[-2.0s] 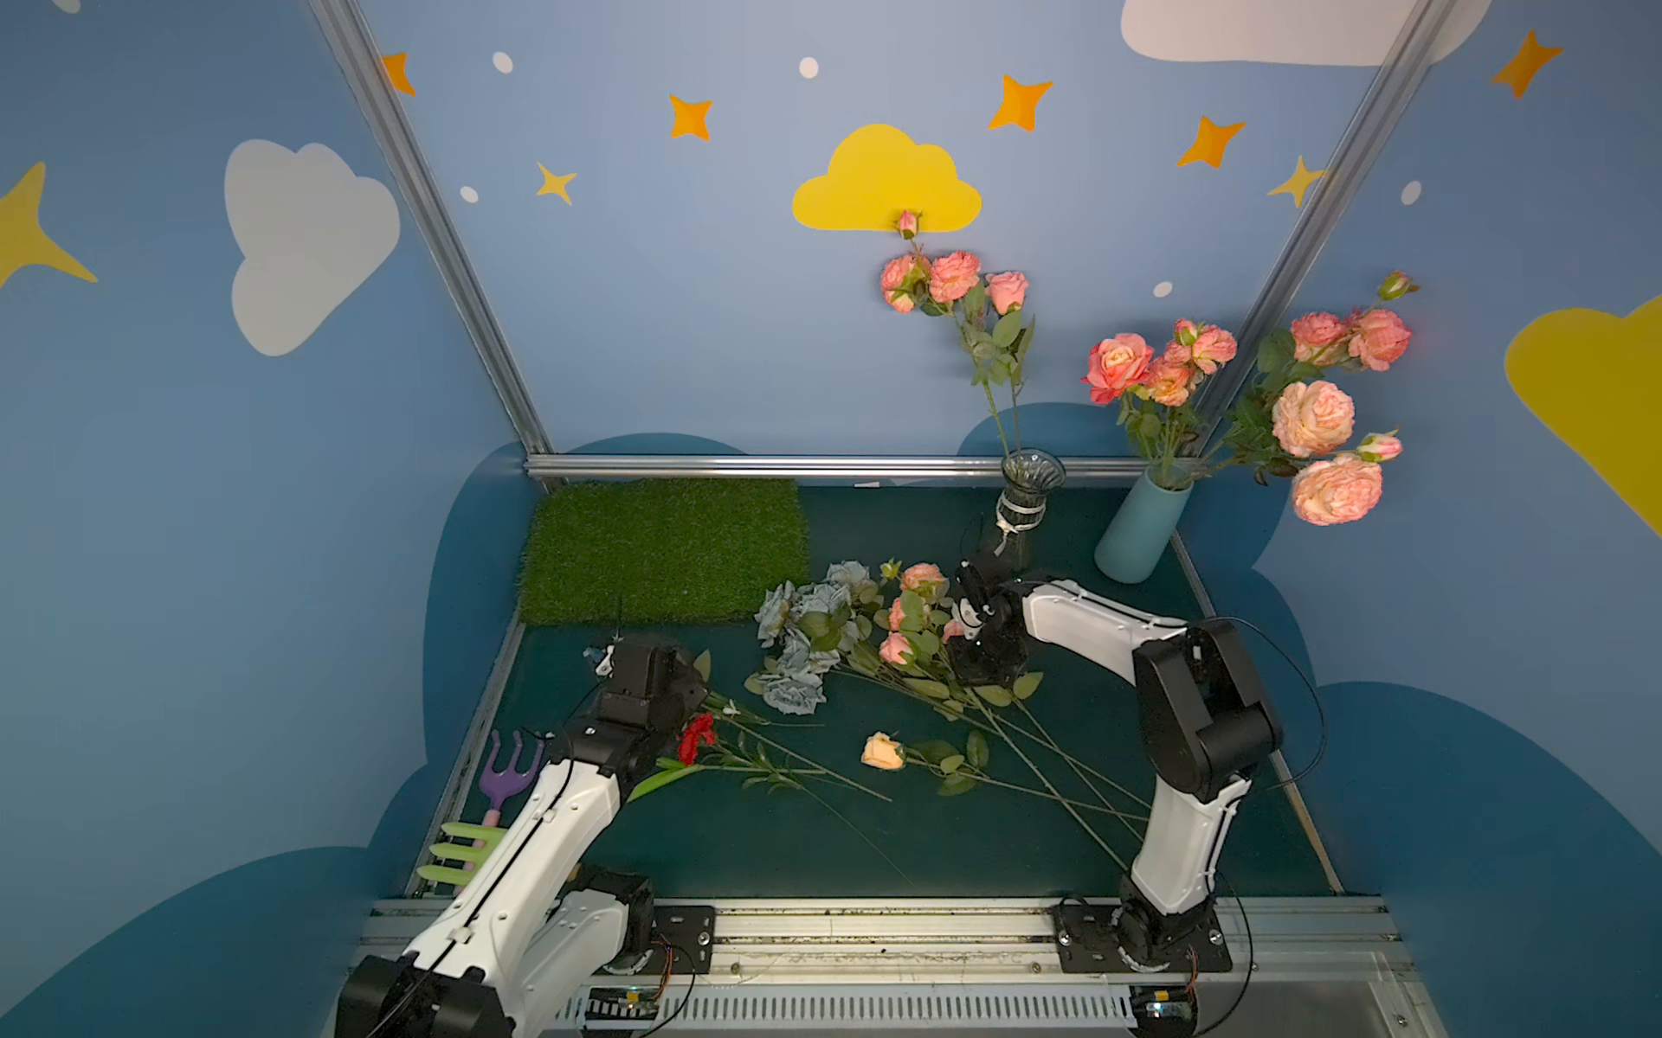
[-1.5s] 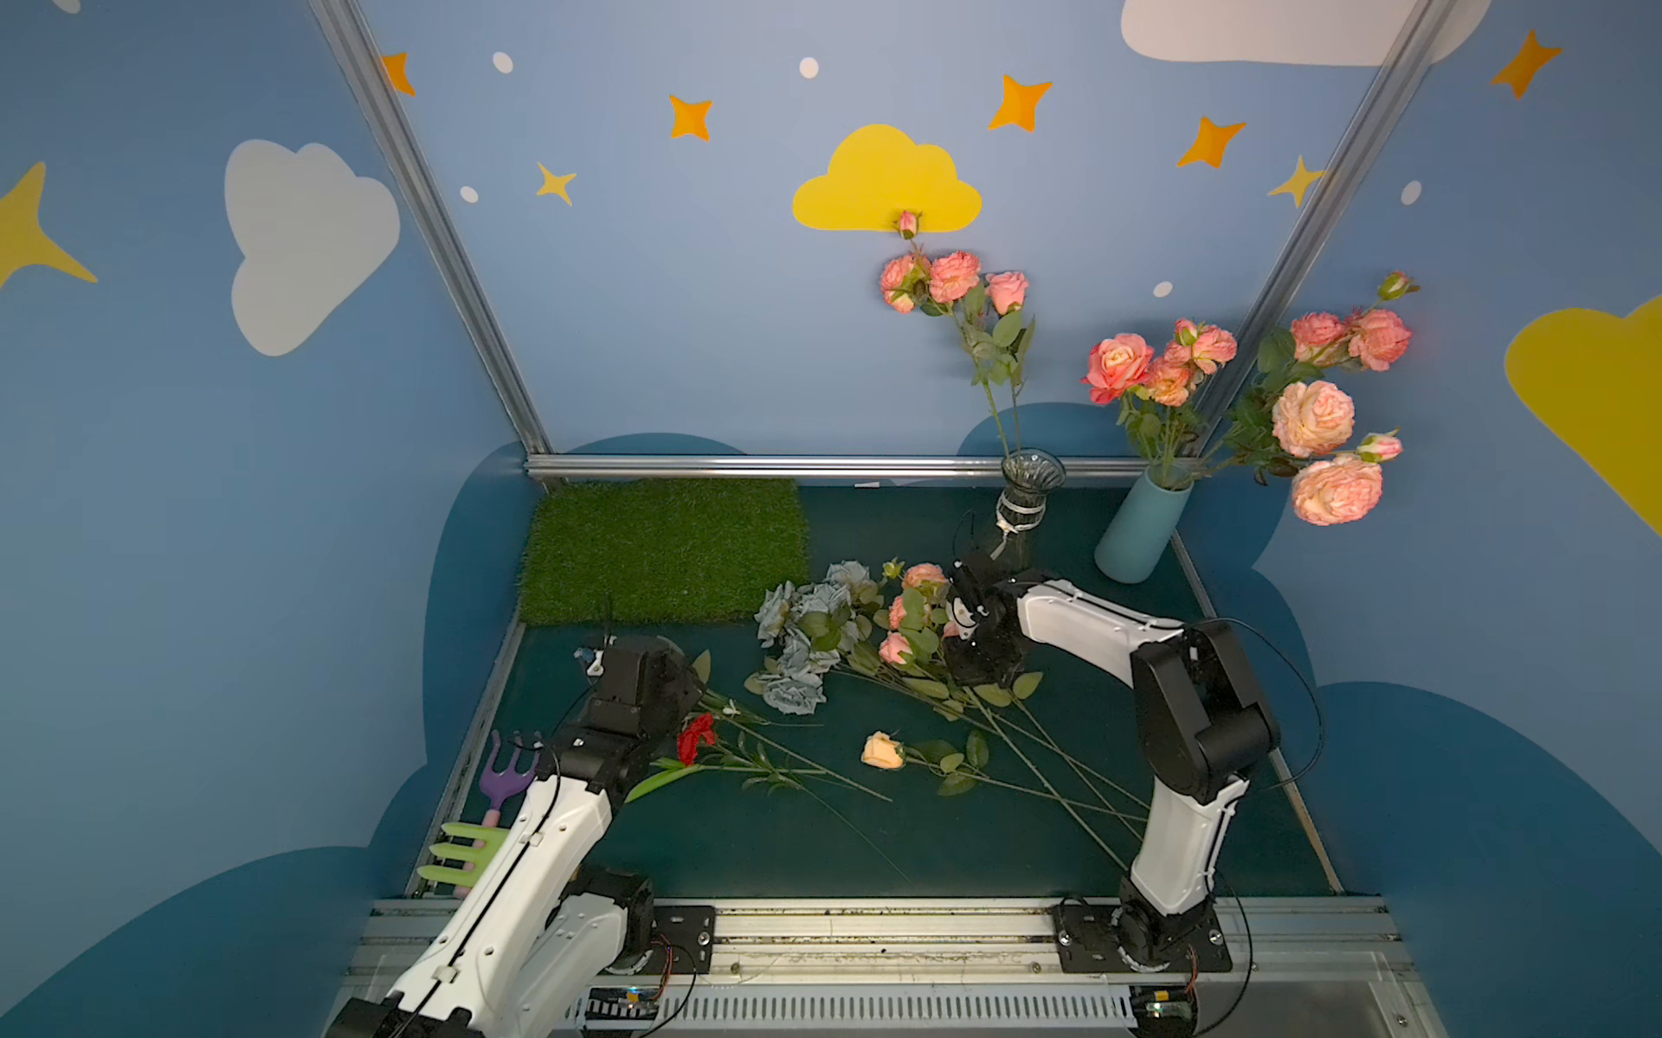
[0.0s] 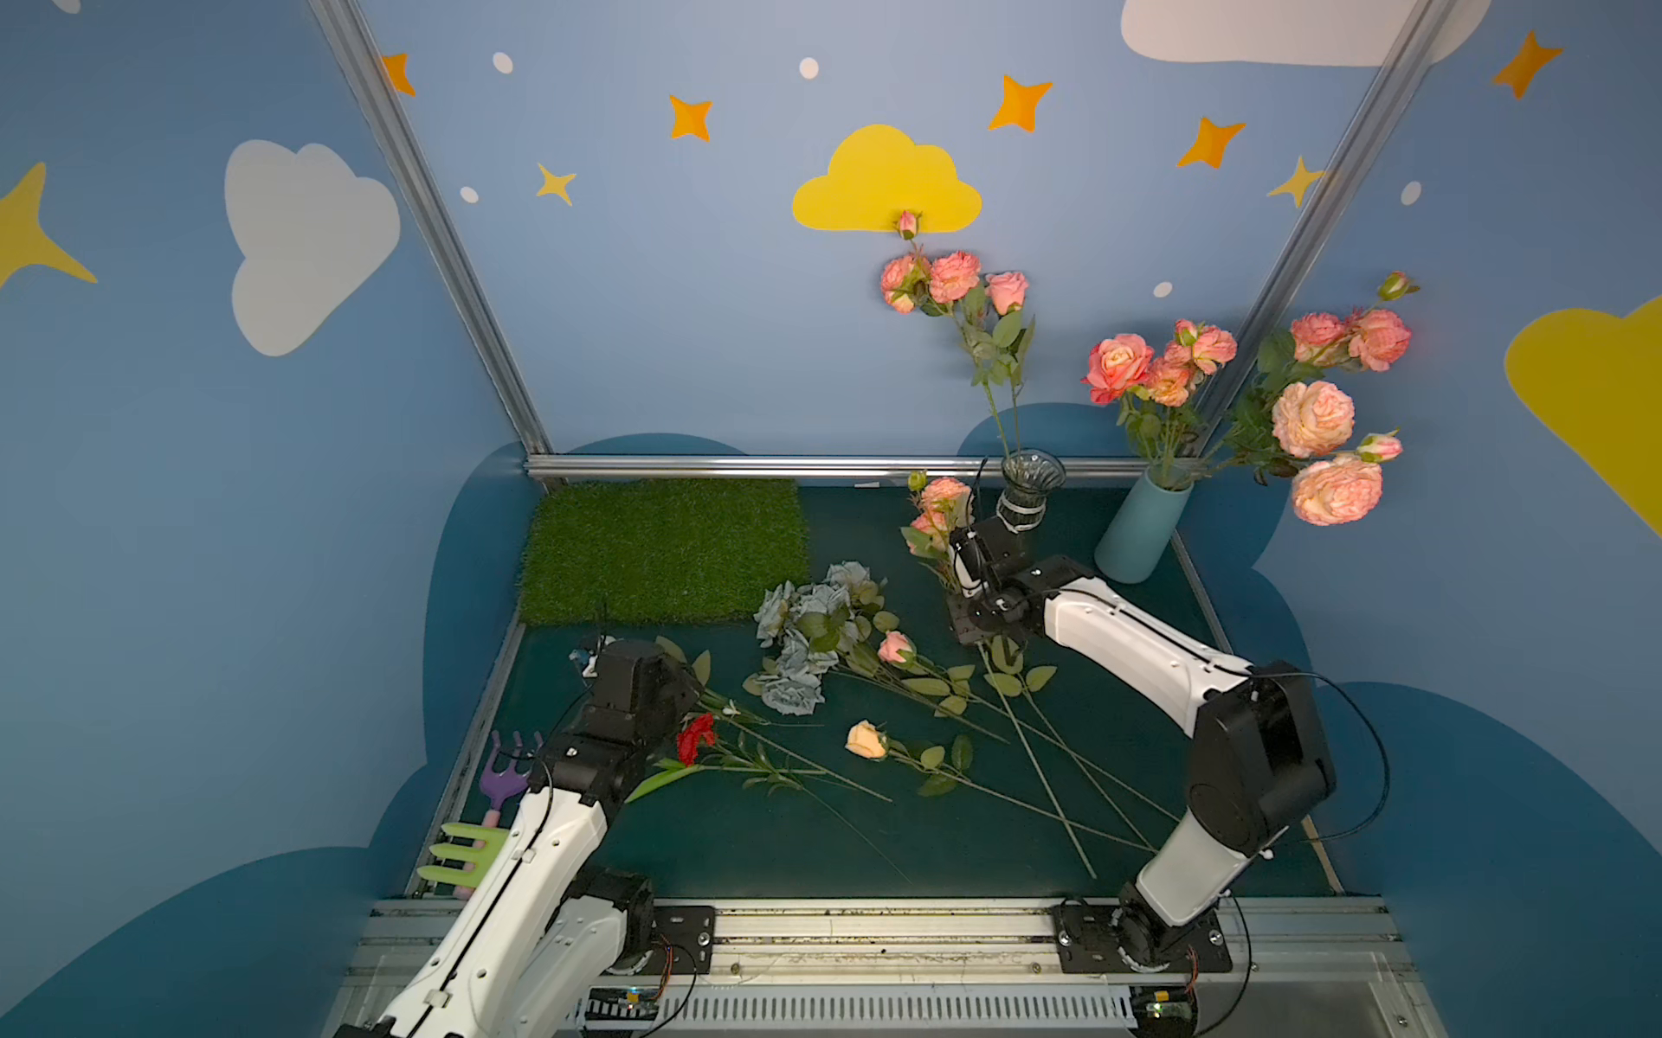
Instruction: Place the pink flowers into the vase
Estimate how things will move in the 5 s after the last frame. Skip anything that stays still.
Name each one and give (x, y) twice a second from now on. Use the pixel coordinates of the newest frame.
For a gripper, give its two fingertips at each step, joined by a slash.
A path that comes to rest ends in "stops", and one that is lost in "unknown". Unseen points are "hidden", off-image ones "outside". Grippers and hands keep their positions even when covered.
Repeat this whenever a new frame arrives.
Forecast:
pink multi-bloom flower stem: (969, 581) (978, 462) (1045, 273) (1102, 155) (1092, 197) (1086, 285) (1105, 312) (1125, 315) stops
left gripper: (639, 695)/(686, 703) (639, 695)/(686, 703) (648, 687)/(698, 694) (655, 682)/(704, 690) (657, 680)/(706, 688) (656, 680)/(705, 688) (655, 680)/(705, 689) (659, 680)/(709, 691) stops
right gripper: (976, 615)/(987, 612) (983, 545)/(994, 543) (1014, 428)/(1024, 428) (1049, 325)/(1060, 325) (1048, 344)/(1059, 344) (1040, 404)/(1061, 405) (1021, 477)/(1063, 480) (1007, 581)/(1058, 582) (1012, 674)/(1058, 668) (992, 690)/(1037, 677) (973, 693)/(1014, 677)

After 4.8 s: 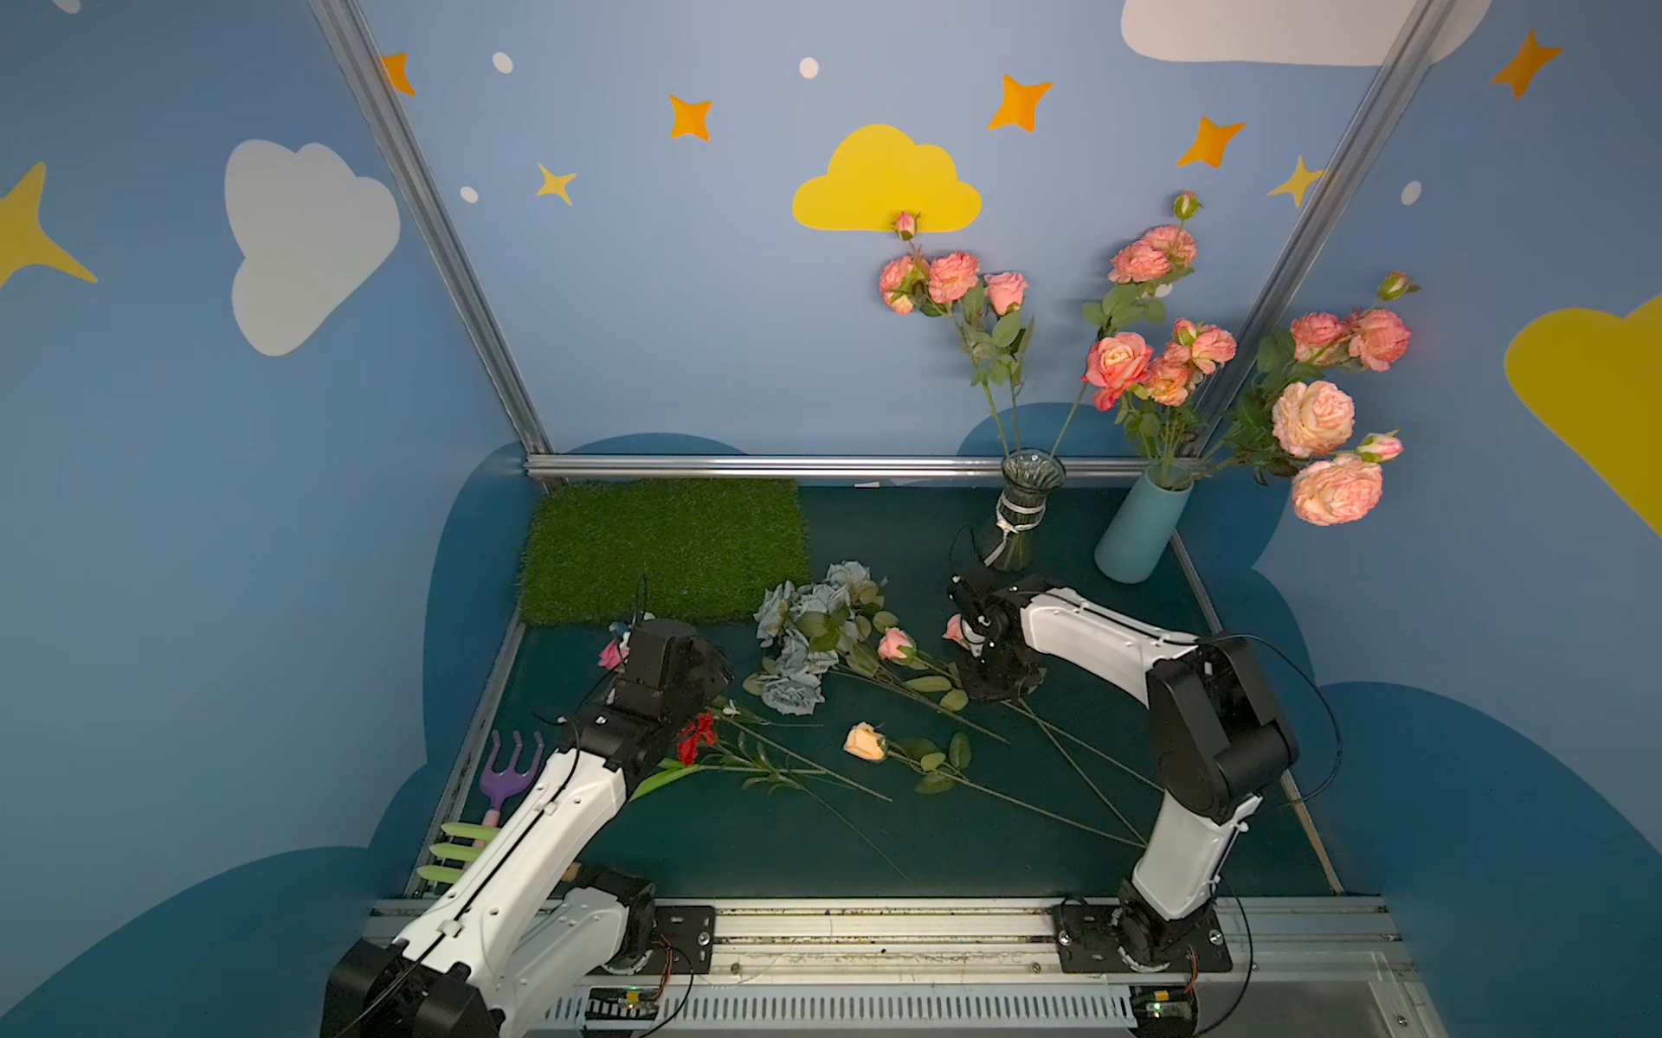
single pink rose: (956, 693) (956, 691) (956, 688) (956, 688) (960, 690) (975, 690) (964, 638) (961, 530) (1002, 357) (1098, 211) (1104, 255)
right gripper: (976, 693)/(1018, 677) (968, 693)/(1007, 677) (960, 697)/(997, 681) (956, 702)/(990, 687) (960, 701)/(985, 688) (973, 696)/(986, 690) (968, 652)/(979, 647) (968, 572)/(979, 569) (994, 462)/(1004, 461) (1060, 347)/(1070, 347) (1070, 361)/(1080, 361)

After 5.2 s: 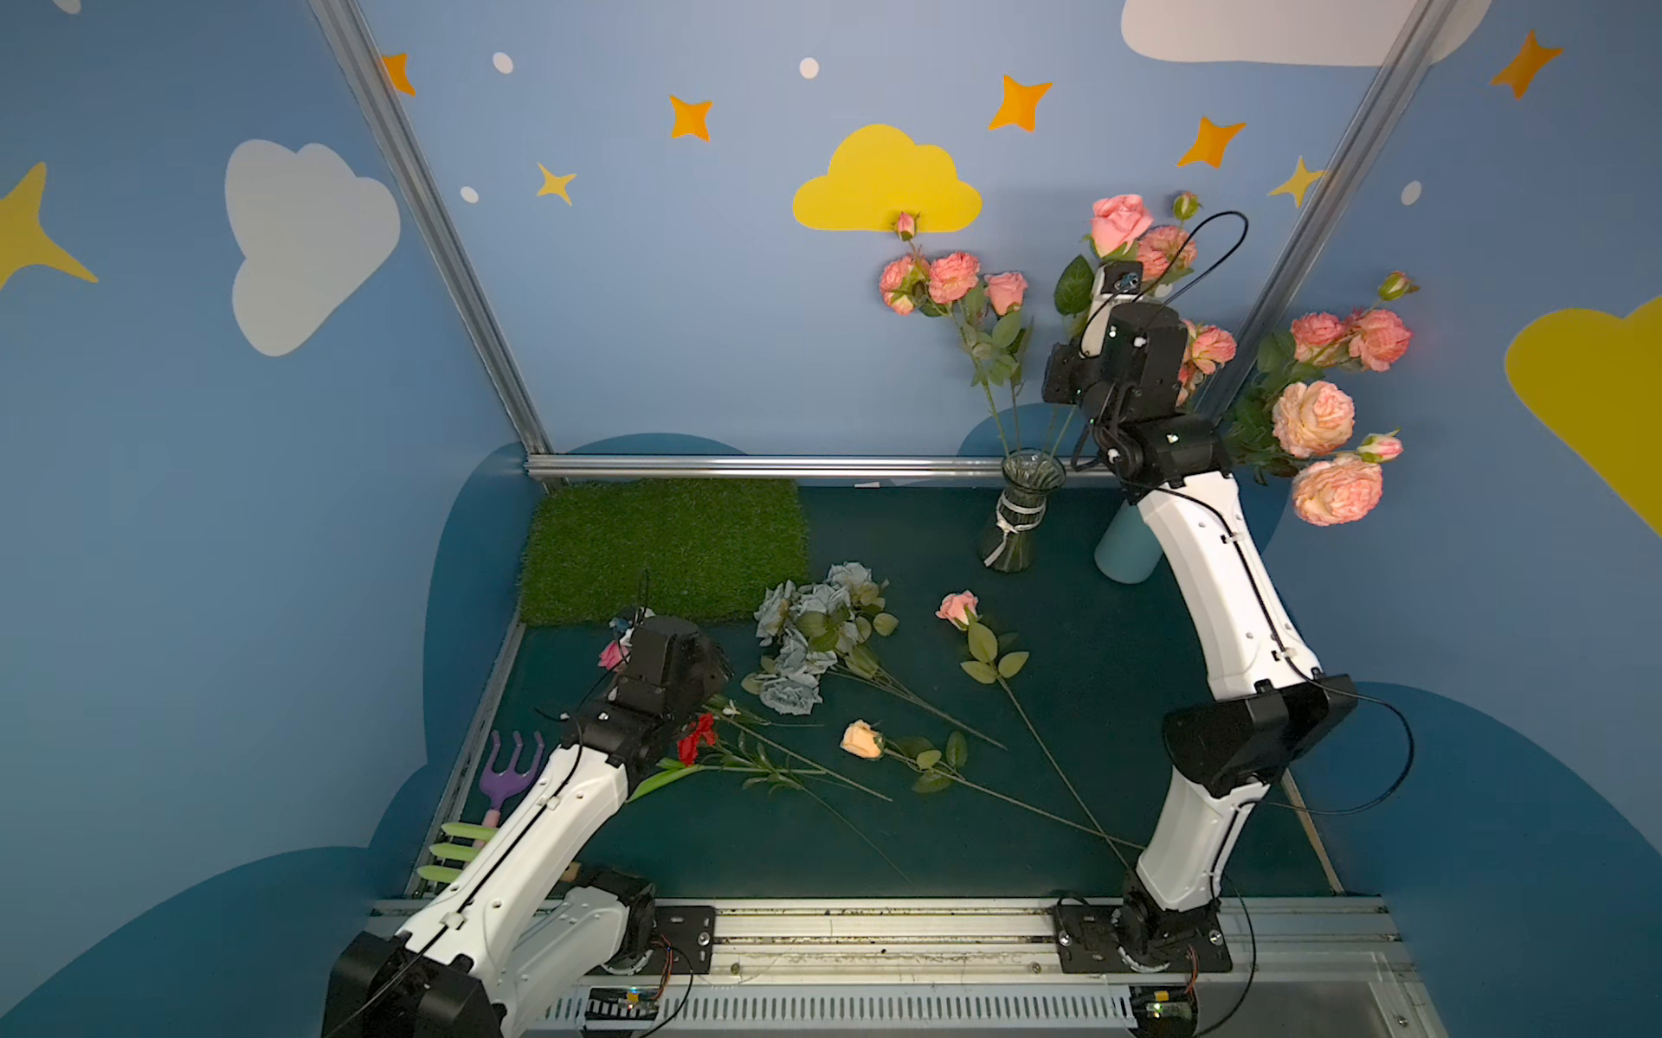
single pink rose: (1096, 291) (1060, 359) stops
single pink rose: (1000, 675) (1000, 675) (1000, 675) (1000, 675) (1000, 675) (1000, 675) (1001, 674) (989, 670) (963, 623) (974, 501) (1095, 346)
pale peach rose: (940, 771) (940, 771) (940, 771) (940, 771) (940, 771) (940, 771) (940, 771) (938, 770) (931, 757) (922, 741) (919, 742)
right gripper: (1067, 379)/(1078, 379) (1035, 438)/(1060, 443) (1021, 525)/(1068, 532) (1023, 657)/(1075, 662) (1013, 667)/(1061, 668) (1003, 676)/(1047, 674) (999, 680)/(1028, 676) (990, 677)/(1000, 674) (970, 645)/(981, 640) (985, 567)/(996, 563) (1063, 476)/(1074, 475)

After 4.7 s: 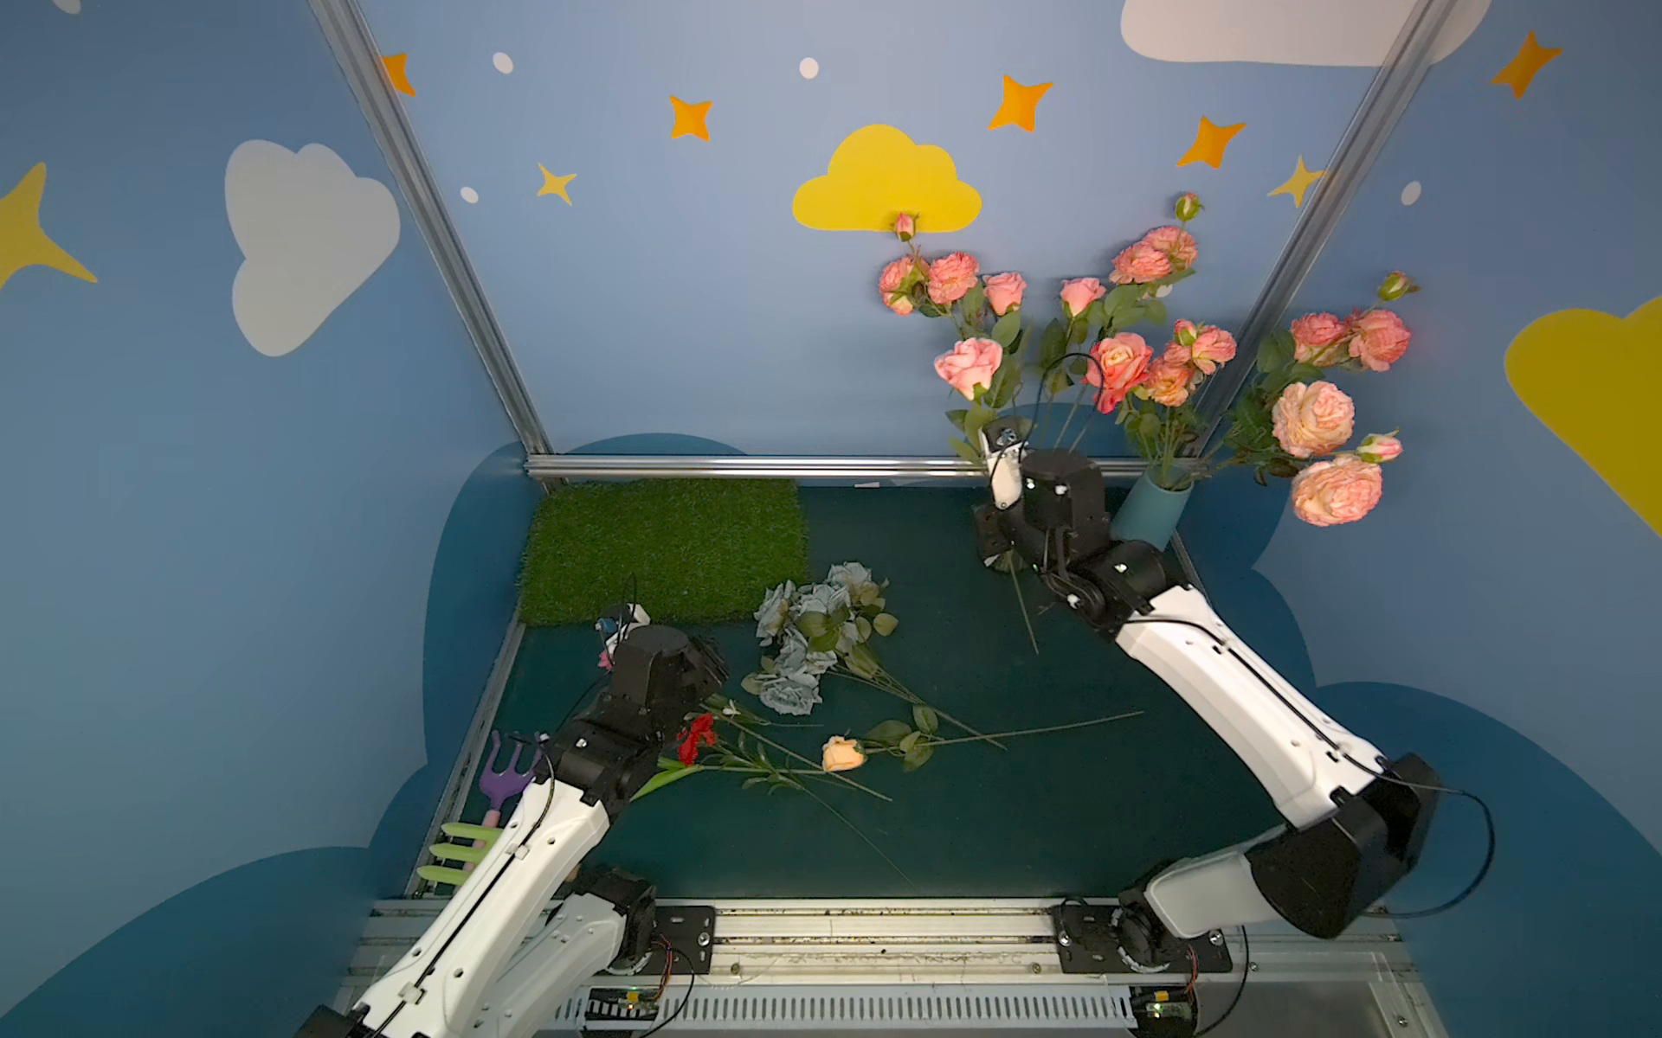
single pink rose: (992, 444) (1163, 282) (1143, 235) (1115, 279) (1078, 361) (1039, 368) stops
left gripper: (667, 675)/(717, 690) (672, 673)/(721, 688) (675, 670)/(724, 686) (677, 665)/(727, 681) (678, 654)/(727, 670) (663, 639)/(721, 652) (649, 648)/(715, 651) (626, 684)/(707, 686) (605, 691)/(698, 694) (615, 651)/(704, 652) (618, 645)/(706, 645)
right gripper: (1002, 537)/(1013, 535) (1104, 436)/(1114, 435) (1095, 382)/(1106, 382) (1080, 392)/(1090, 392) (1049, 449)/(1069, 451) (1025, 522)/(1079, 529) (1039, 627)/(1112, 630) (1048, 665)/(1128, 668) (1050, 669)/(1133, 669) (1057, 654)/(1141, 658) (1058, 651)/(1141, 657)

